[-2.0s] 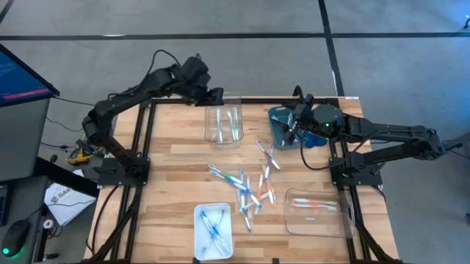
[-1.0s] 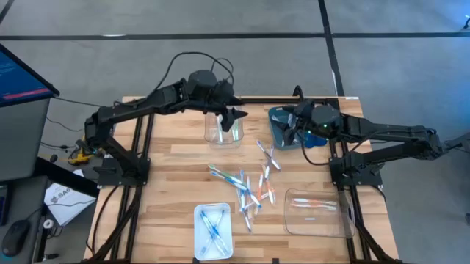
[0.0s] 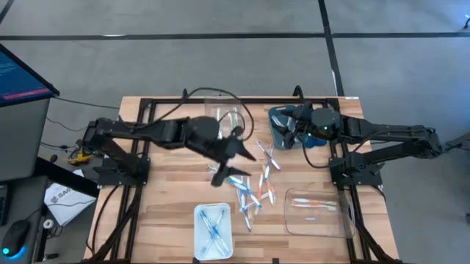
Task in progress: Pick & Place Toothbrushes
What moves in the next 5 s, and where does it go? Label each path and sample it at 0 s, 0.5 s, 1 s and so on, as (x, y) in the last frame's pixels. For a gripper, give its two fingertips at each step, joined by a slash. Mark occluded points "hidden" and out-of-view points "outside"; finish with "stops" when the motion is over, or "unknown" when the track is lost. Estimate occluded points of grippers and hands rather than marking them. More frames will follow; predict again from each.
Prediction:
robot's left gripper: (256, 160)/(251, 174) (247, 177)/(241, 191) (217, 158)/(214, 171) (208, 125)/(211, 137) (203, 110)/(208, 120) (202, 108)/(208, 119) (203, 109)/(208, 119) (203, 109)/(208, 120) (203, 109)/(208, 120) (205, 112)/(209, 123) (205, 114)/(210, 125)
robot's right gripper: (272, 124)/(281, 112) (272, 124)/(280, 111) (269, 121)/(278, 108) (252, 117)/(261, 102) (257, 141)/(258, 126) (273, 134)/(275, 121) (269, 136)/(274, 122) (269, 135)/(274, 121) (269, 135)/(274, 121) (270, 127)/(281, 115) (273, 160)/(282, 149)

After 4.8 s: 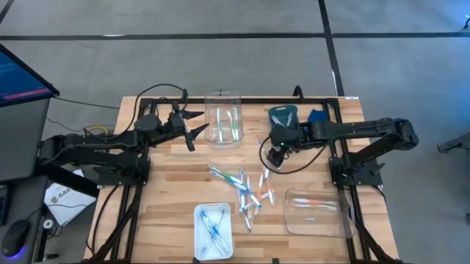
grey and white toothbrush: (269, 155) (269, 155) (269, 155) (269, 155) (269, 155) (269, 155) (269, 155) (269, 155) (268, 157) (266, 158) (258, 154)
robot's right gripper: (269, 151)/(278, 140) (274, 171)/(284, 160) (274, 170)/(282, 158) (270, 171)/(278, 160) (270, 168)/(279, 157) (273, 170)/(282, 161) (272, 169)/(282, 160) (273, 167)/(278, 163) (276, 169)/(277, 168) (276, 172)/(277, 171) (265, 167)/(266, 166)

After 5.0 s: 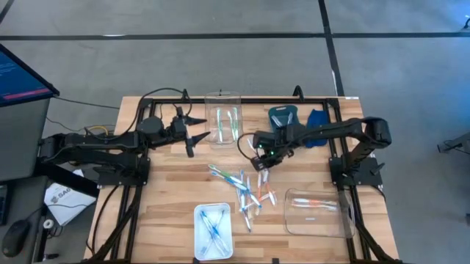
grey and white toothbrush: (258, 154) (273, 128) (287, 118) (286, 118) (285, 127) stops
robot's left gripper: (208, 121)/(211, 132) (208, 123)/(211, 134) (208, 123)/(211, 133) (209, 132)/(213, 140) (210, 156)/(211, 166) (202, 179)/(199, 190) (200, 181)/(197, 192) stops
robot's right gripper: (265, 167)/(266, 166) (273, 138)/(274, 137) (292, 117)/(293, 117) (287, 116)/(287, 116) (277, 124)/(278, 125) (279, 130)/(280, 130) (284, 134)/(284, 134) (283, 137)/(284, 137) stops

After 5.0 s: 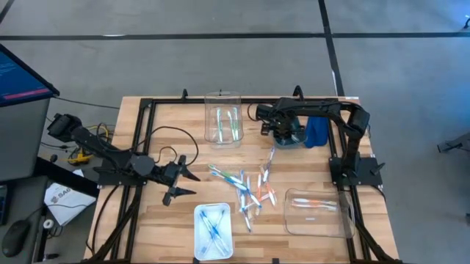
robot's left gripper: (200, 181)/(197, 193) (200, 181)/(196, 193) (200, 181)/(196, 193) (201, 179)/(198, 191) (201, 159)/(202, 171) (197, 129)/(201, 141) (193, 121)/(196, 132) (217, 116)/(221, 128) (221, 117)/(224, 130) (224, 124)/(226, 136) (225, 125)/(227, 137)
robot's right gripper: (283, 139)/(284, 139) (284, 139)/(287, 139) (282, 139)/(289, 139) (279, 119)/(292, 114) (272, 100)/(286, 92) (261, 108)/(272, 97) (243, 131)/(250, 117) (247, 130)/(251, 116) (248, 143)/(249, 129) (248, 146)/(248, 131) (243, 144)/(244, 129)

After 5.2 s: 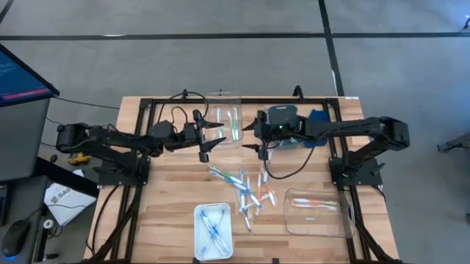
robot's right gripper: (242, 145)/(242, 131) (249, 152)/(249, 138) (252, 164)/(251, 150) (252, 165)/(251, 151) (253, 165)/(254, 152) (270, 164)/(280, 157) (266, 177)/(266, 163) (242, 182)/(240, 168) (236, 189)/(235, 176) (233, 192)/(232, 179) (234, 194)/(232, 181)

